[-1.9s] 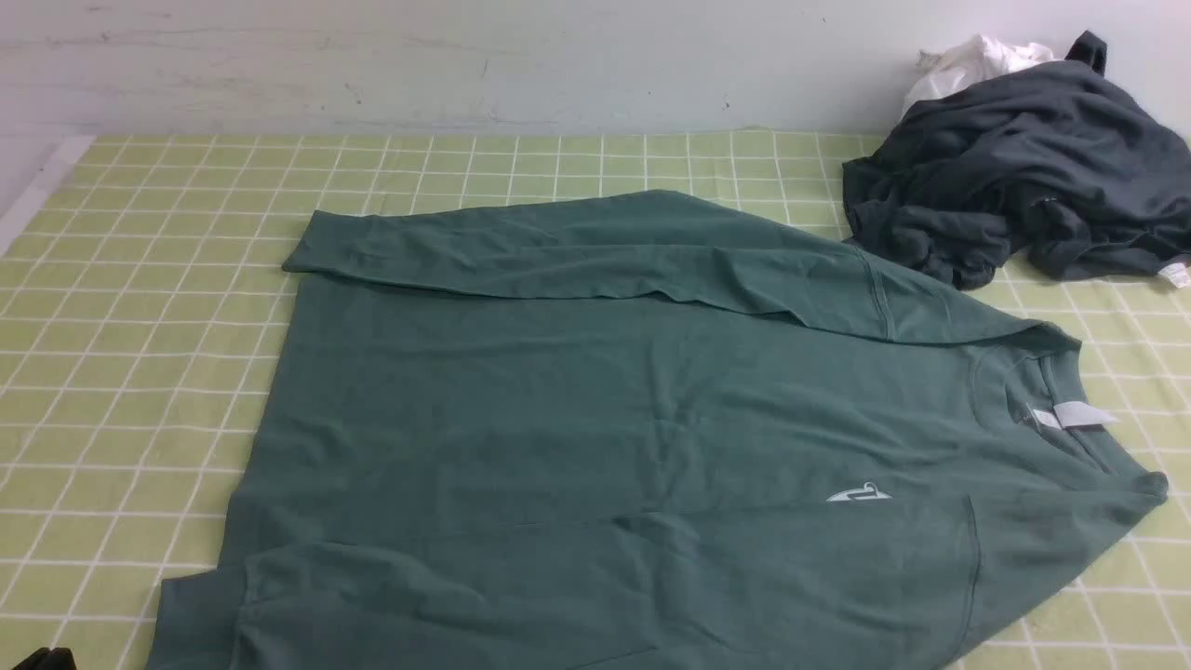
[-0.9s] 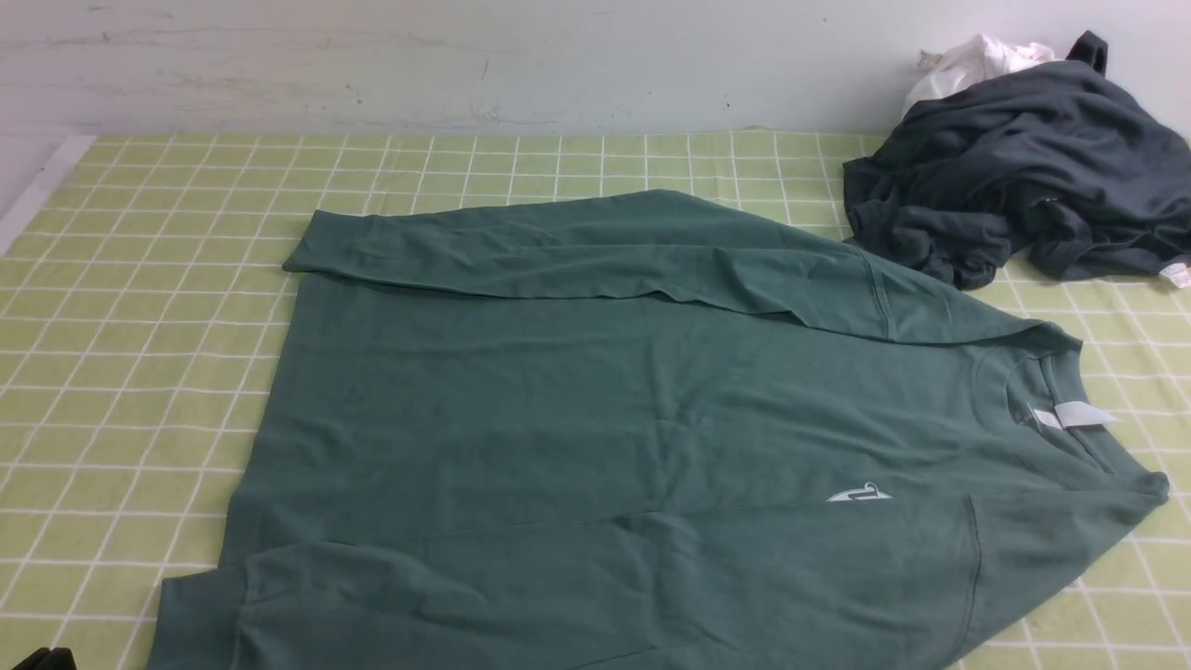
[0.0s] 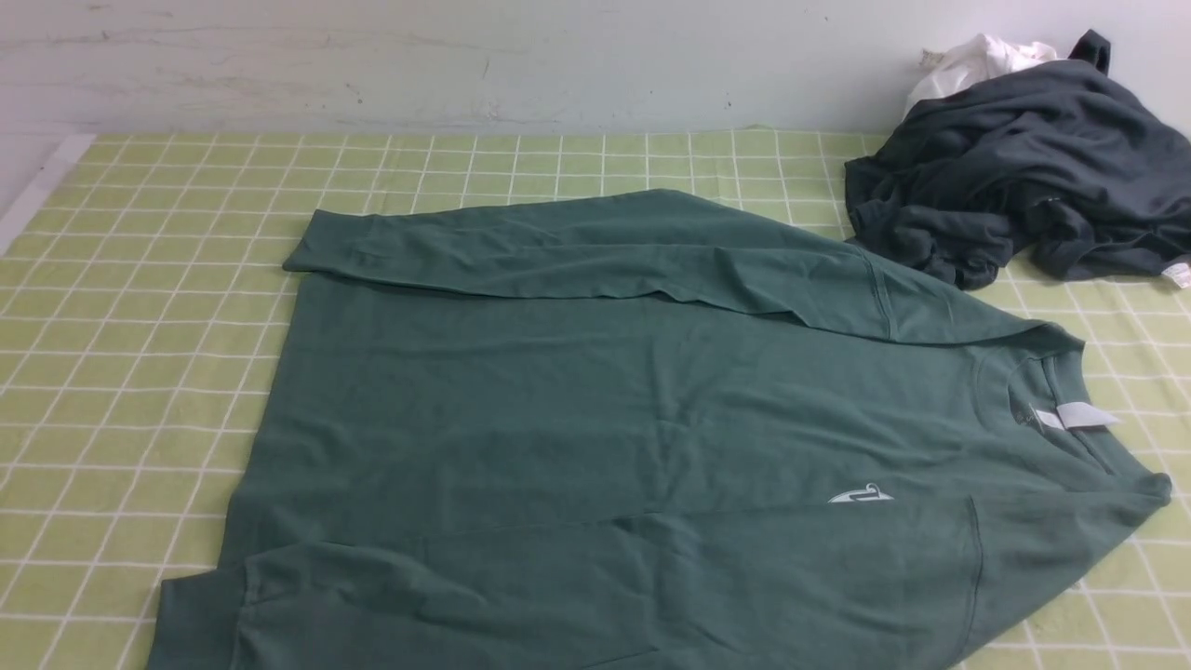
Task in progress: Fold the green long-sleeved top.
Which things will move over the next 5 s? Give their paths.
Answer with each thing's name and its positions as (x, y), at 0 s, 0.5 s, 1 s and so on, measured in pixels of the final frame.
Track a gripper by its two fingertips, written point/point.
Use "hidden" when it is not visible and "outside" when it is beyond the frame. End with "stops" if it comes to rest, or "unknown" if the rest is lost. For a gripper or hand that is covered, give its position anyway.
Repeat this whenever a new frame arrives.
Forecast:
green long-sleeved top: (636, 454) (636, 454) (636, 454) (636, 454) (636, 454) (633, 452) (614, 435) (629, 450) (629, 450) (627, 447) (621, 460)
robot's left gripper: outside outside (211, 621)/(212, 621) (133, 620)/(163, 616) (156, 624)/(199, 616) (203, 551)/(204, 551) (263, 164)/(263, 164) (287, 268)/(300, 268) (299, 243)/(349, 239) (327, 195)/(328, 195) (274, 221)/(276, 222)
robot's right gripper: outside outside (1038, 521)/(1039, 521) (916, 548)/(916, 548) (908, 549)/(908, 548) (908, 548)/(908, 547) (912, 532)/(913, 531) (909, 528)/(909, 527) (890, 553)/(890, 553) (876, 586)/(877, 586) (910, 534)/(910, 534)

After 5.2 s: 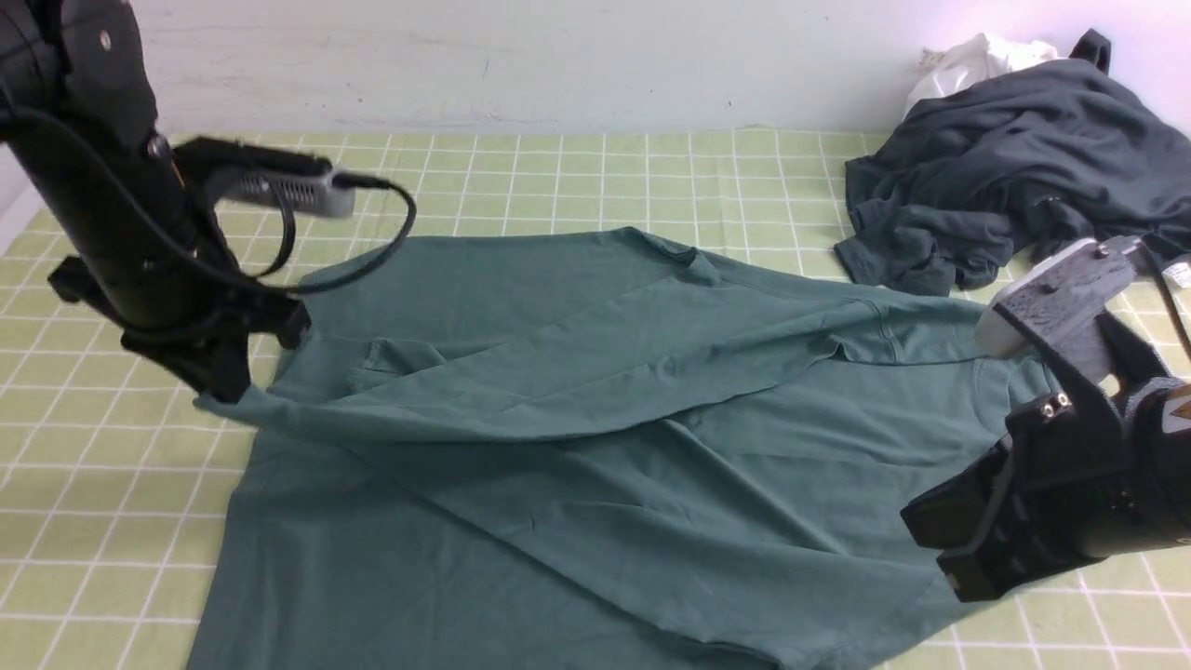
green long-sleeved top: (618, 465) (618, 465) (618, 465) (618, 465) (618, 465) (618, 465) (618, 465) (622, 463) (628, 449) (635, 435) (644, 376)
robot's left gripper: (238, 387)/(242, 387) (191, 498)/(251, 524) outside outside outside outside outside outside (240, 668)/(240, 668) (238, 650)/(239, 651) (263, 236)/(264, 236)
robot's right gripper: (916, 522)/(917, 522) (915, 523)/(915, 523) (907, 530)/(908, 530) (908, 542)/(909, 541) (884, 518)/(884, 517) (874, 537)/(875, 536) (873, 538)/(874, 538) (945, 593)/(945, 580) (931, 650)/(921, 607) (927, 582)/(927, 581) (862, 253)/(862, 253)

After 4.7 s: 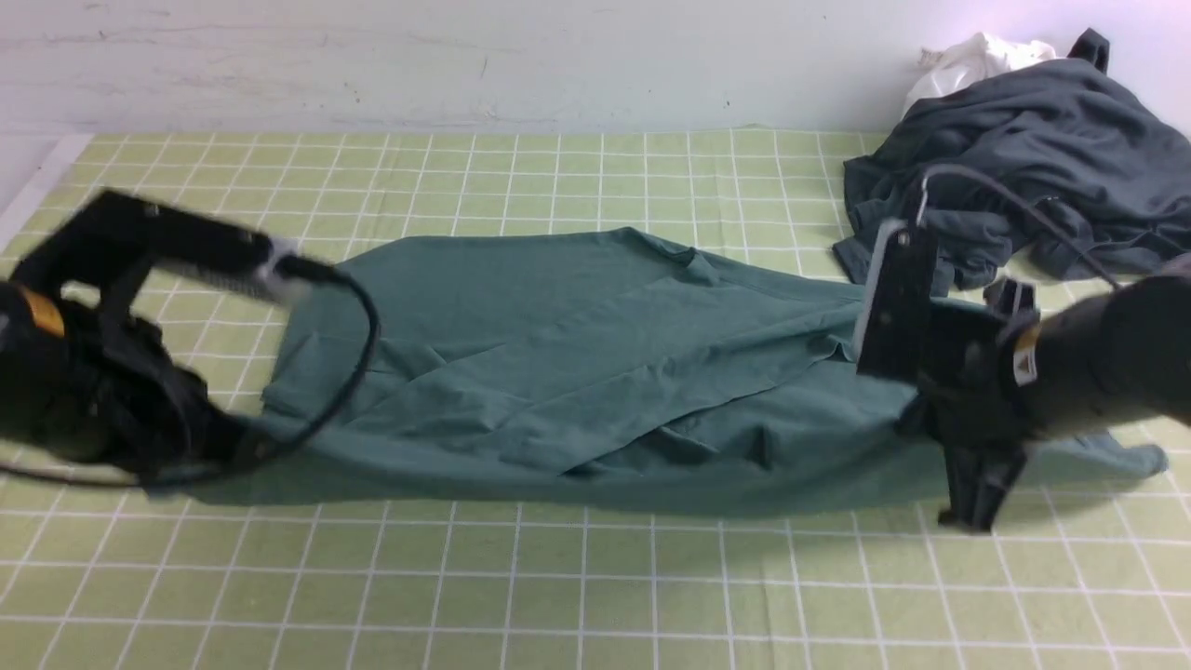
green long-sleeved top: (644, 387) (644, 367) (644, 346) (643, 335) (640, 335) (637, 335) (698, 335) (705, 339) (655, 344) stops
robot's left gripper: (215, 448)/(216, 449) (318, 193)/(318, 193) (316, 165)/(366, 176) (301, 173)/(304, 174) (114, 175)/(114, 175) (96, 325)/(96, 325) (105, 342)/(105, 342) (114, 331)/(114, 331) (135, 332)/(135, 332) (211, 250)/(211, 250) (4, 226)/(4, 226)
robot's right gripper: (912, 431)/(912, 430) (835, 217)/(835, 217) (821, 211)/(847, 186) (986, 269)/(987, 269) (1063, 379)/(1105, 380) (1041, 379)/(1073, 382) outside (680, 126)/(682, 126) (473, 257)/(506, 247) (486, 365)/(491, 363) outside

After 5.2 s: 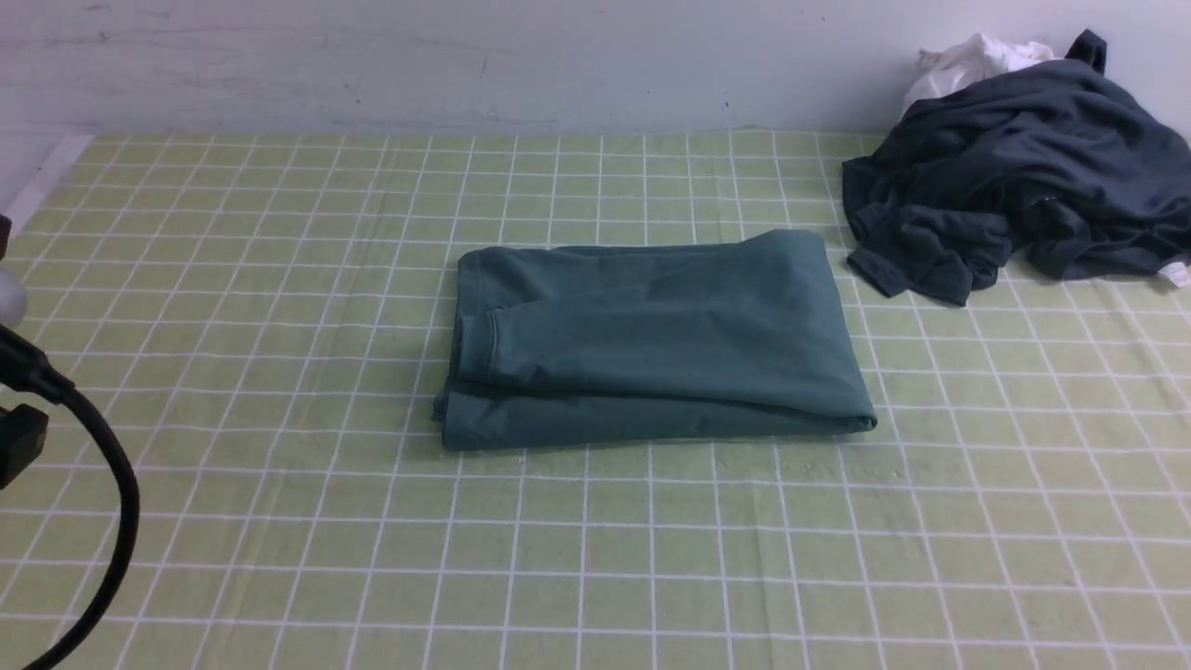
robot's left gripper: (6, 231)/(6, 231) (26, 203)/(26, 203) (27, 203)/(27, 203) (28, 203)/(28, 203) (28, 203)/(28, 203) (26, 212)/(27, 212) (18, 521)/(18, 521) (8, 567)/(8, 567) outside outside outside

